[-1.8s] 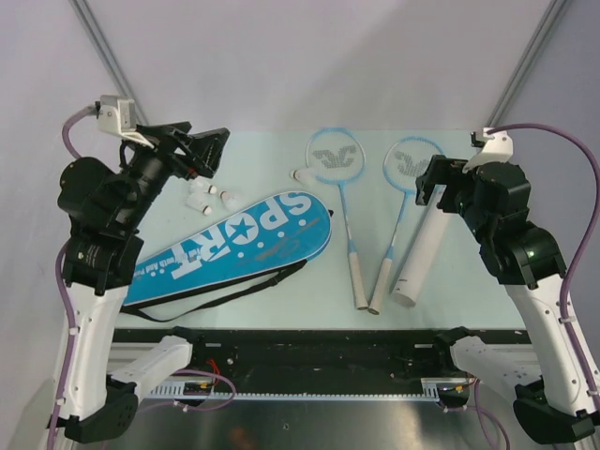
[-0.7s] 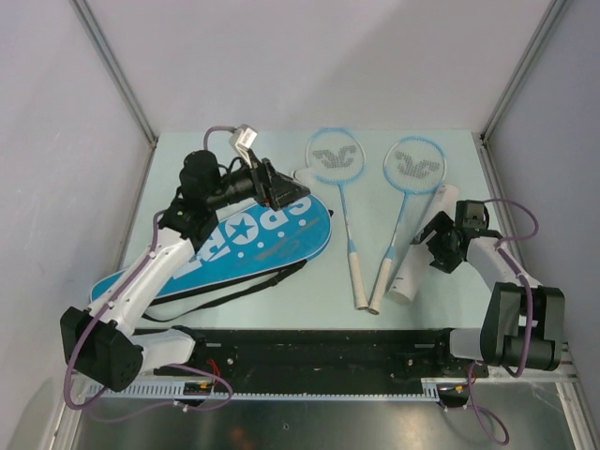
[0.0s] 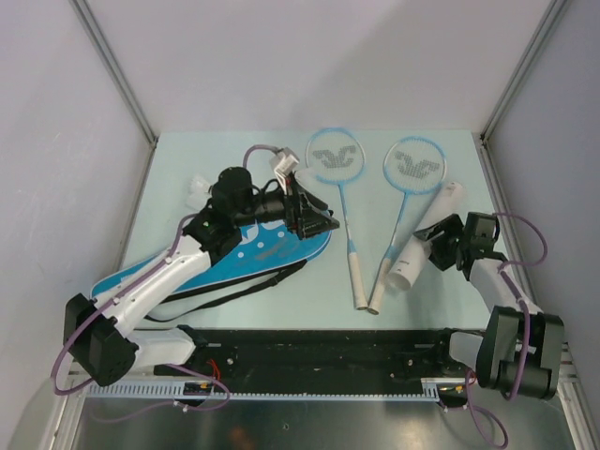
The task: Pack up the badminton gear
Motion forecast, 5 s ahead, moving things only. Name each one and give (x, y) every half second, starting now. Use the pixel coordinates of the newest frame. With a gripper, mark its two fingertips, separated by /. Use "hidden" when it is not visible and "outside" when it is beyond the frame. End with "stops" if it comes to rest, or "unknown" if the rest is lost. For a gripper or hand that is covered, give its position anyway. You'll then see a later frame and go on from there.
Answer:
white shuttlecock tube: (427, 236) (419, 218) (413, 207) (415, 208) (445, 217) (443, 219) (440, 213) (441, 198) (438, 203) (436, 206) (434, 208)
clear round tube lid: (398, 282) (395, 262) (393, 249) (392, 252) (379, 256) (374, 227) (373, 198) (377, 184) (375, 189) (373, 191) (372, 192)
robot's left gripper: (329, 207)/(339, 223) (362, 234)/(376, 252) (374, 237)/(385, 251) (381, 246)/(381, 246) (370, 246)/(370, 246) (363, 226)/(363, 226) (343, 234)/(353, 239) (329, 228)/(341, 240) (337, 238)/(346, 250) stops
robot's right gripper: (415, 233)/(425, 251) (404, 202)/(403, 222) (411, 200)/(407, 220) (410, 203)/(408, 223) (399, 225)/(416, 241) (388, 248)/(407, 265) (387, 239)/(414, 244) (425, 178)/(454, 164) (407, 179)/(426, 163) (394, 206)/(407, 186) (389, 209)/(400, 188)

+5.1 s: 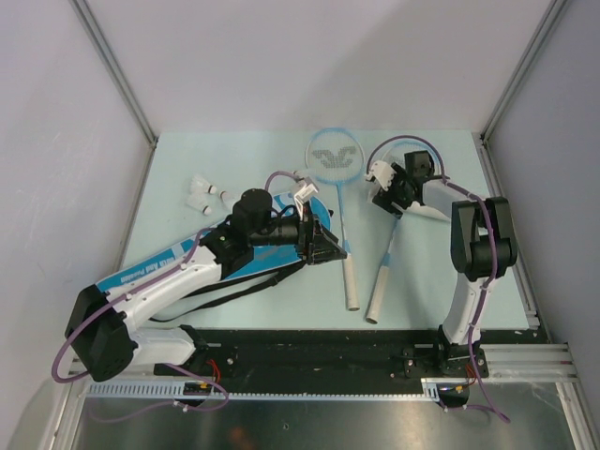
white shuttlecock tube: (433, 208) (430, 207) (408, 249) (405, 253) (404, 254) (404, 256) (403, 257) (399, 257) (399, 258) (403, 260) (423, 254)
clear round tube lid: (371, 192) (367, 186) (351, 216) (350, 220) (350, 221) (350, 222) (351, 222) (350, 223) (338, 217) (314, 209) (321, 260)
robot's left gripper: (338, 241)/(346, 253) (336, 238)/(344, 248) (332, 222)/(338, 230) (347, 231)/(351, 238) (356, 231)/(358, 236) (347, 213)/(352, 221) (356, 227)/(356, 229) (358, 232)/(358, 232) (351, 231)/(351, 231) (319, 210)/(319, 210) (335, 272)/(335, 272)
robot's right gripper: (389, 210)/(400, 188) (389, 197)/(401, 177) (365, 240)/(379, 219) (362, 247)/(377, 225) (362, 248)/(376, 227) (361, 249)/(375, 227) (361, 250)/(375, 228) (355, 253)/(373, 224) (352, 244)/(366, 221) (361, 245)/(376, 223) (395, 220)/(420, 207)

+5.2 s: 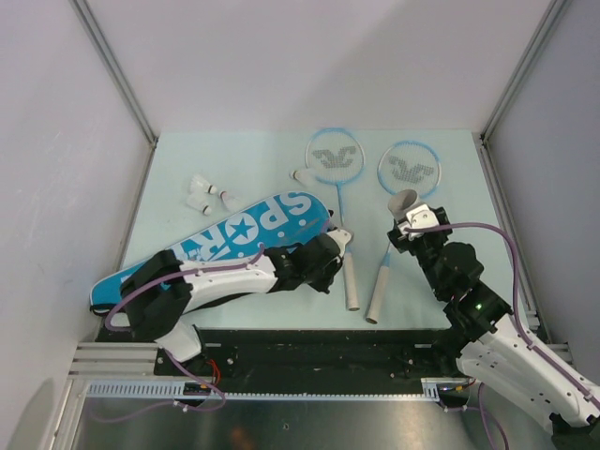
white shuttlecock tube: (432, 251) (430, 252) (433, 251) (435, 251) (427, 250) (414, 254) (404, 263) (402, 265) (405, 263) stops
white shuttlecock: (303, 175) (303, 175) hidden hidden hidden (316, 188) (321, 242) (326, 245) (340, 240) (350, 238) (351, 238)
robot's left gripper: (332, 281)/(332, 281) (311, 243)/(334, 254) (305, 178)/(323, 184) (302, 171)/(313, 176) (301, 167)/(301, 167) (302, 160)/(302, 160) (322, 234)/(322, 234) (331, 235)/(331, 235) (340, 232)/(340, 232) (333, 222)/(344, 233) (258, 193)/(278, 192)
robot's right gripper: (396, 218)/(422, 205) (390, 220)/(415, 206) (394, 218)/(420, 205) (396, 216)/(423, 204) (390, 217)/(415, 204) (366, 236)/(384, 215) (350, 257)/(361, 232) (347, 264)/(356, 237) (343, 257)/(355, 230) stops

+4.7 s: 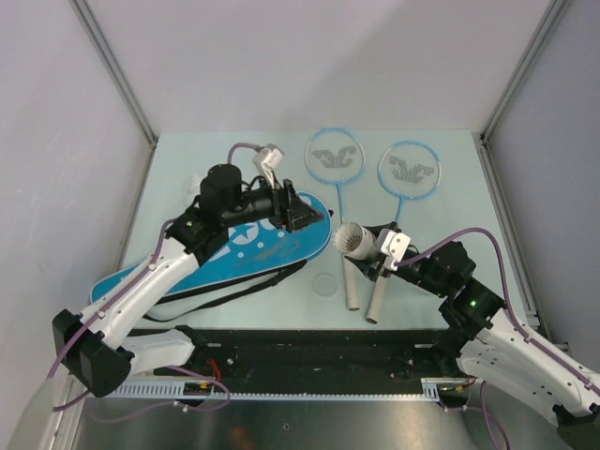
white shuttlecock tube: (408, 262) (407, 261) (408, 262) (409, 263) (403, 263) (395, 268) stops
white shuttlecock: (352, 239) (350, 237) (352, 238) (353, 238) (348, 240) (343, 247) (341, 253) hidden hidden hidden hidden
white shuttlecock: hidden hidden hidden (266, 169) (289, 203) (319, 245) (330, 253) (336, 253) stops
robot's left gripper: (309, 206)/(322, 214) (221, 192)/(243, 189) (221, 192)/(232, 193) (235, 193)/(235, 193) (284, 191)/(284, 191) (308, 246)/(308, 246) (319, 250)/(322, 253) (326, 245)/(335, 254) (316, 228)/(334, 243) (206, 188)/(234, 183) (184, 194)/(204, 185)
robot's right gripper: (345, 255)/(358, 228) (344, 252)/(357, 227) (346, 253)/(359, 227) (348, 253)/(362, 227) (344, 251)/(357, 226) (338, 262)/(348, 235) (336, 268)/(344, 241) stops

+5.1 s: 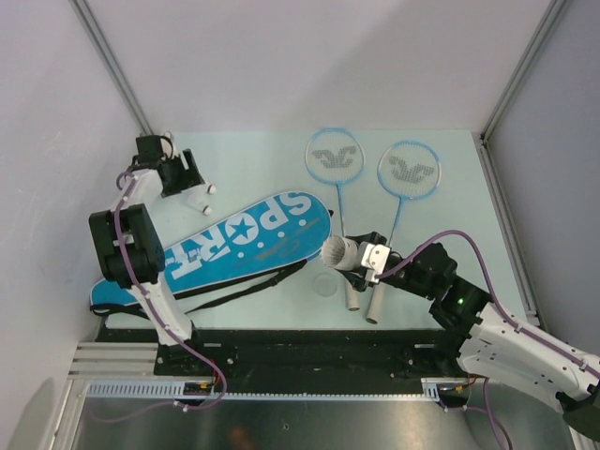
white shuttlecock: (337, 252) (337, 253) (337, 253) (337, 251) (338, 242) (343, 241) hidden hidden hidden hidden hidden
white shuttlecock: (199, 203) (199, 203) (204, 207) (215, 200) (297, 214) (328, 231) (342, 230) (344, 230) (347, 229) (342, 235) (342, 240)
robot's left gripper: (182, 190)/(203, 182) (193, 194)/(206, 190) (203, 199)/(206, 198) (223, 181)/(223, 181) (297, 206)/(297, 206) (332, 228)/(332, 228) (344, 233)/(356, 245) (355, 237)/(364, 253) (363, 239)/(370, 253) (333, 236)/(341, 264) (338, 241)/(338, 241)
robot's right gripper: (335, 266)/(344, 239) (335, 266)/(344, 239) (335, 267)/(344, 239) (333, 265)/(343, 238) (335, 255)/(347, 230) (336, 253)/(349, 228) (337, 247)/(352, 223) (339, 247)/(354, 222) (340, 246)/(356, 222) (338, 250)/(352, 226) (337, 252)/(352, 227)

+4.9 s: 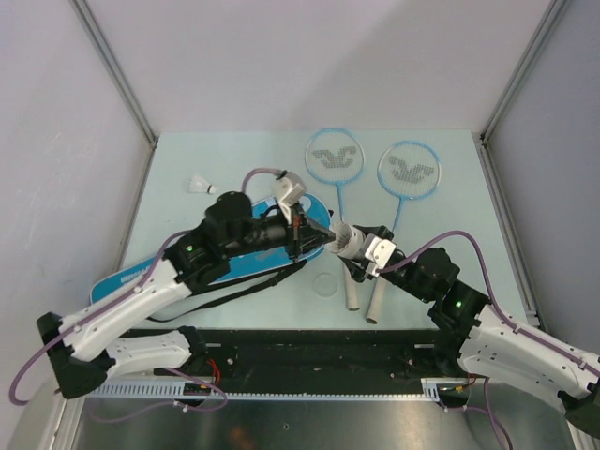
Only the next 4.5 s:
white shuttlecock: (202, 186) (202, 186) (202, 186) (202, 186) (202, 186) (202, 187) (204, 191) (262, 174) (309, 207) (333, 223)
robot's left gripper: (335, 235)/(335, 235) (362, 242)/(362, 242) (291, 202)/(308, 222) (207, 176)/(232, 168) (181, 172)/(199, 158) (194, 174)/(202, 169) (202, 185)/(204, 183) (252, 159)/(252, 159) (309, 202)/(309, 202) (338, 230)/(346, 238)

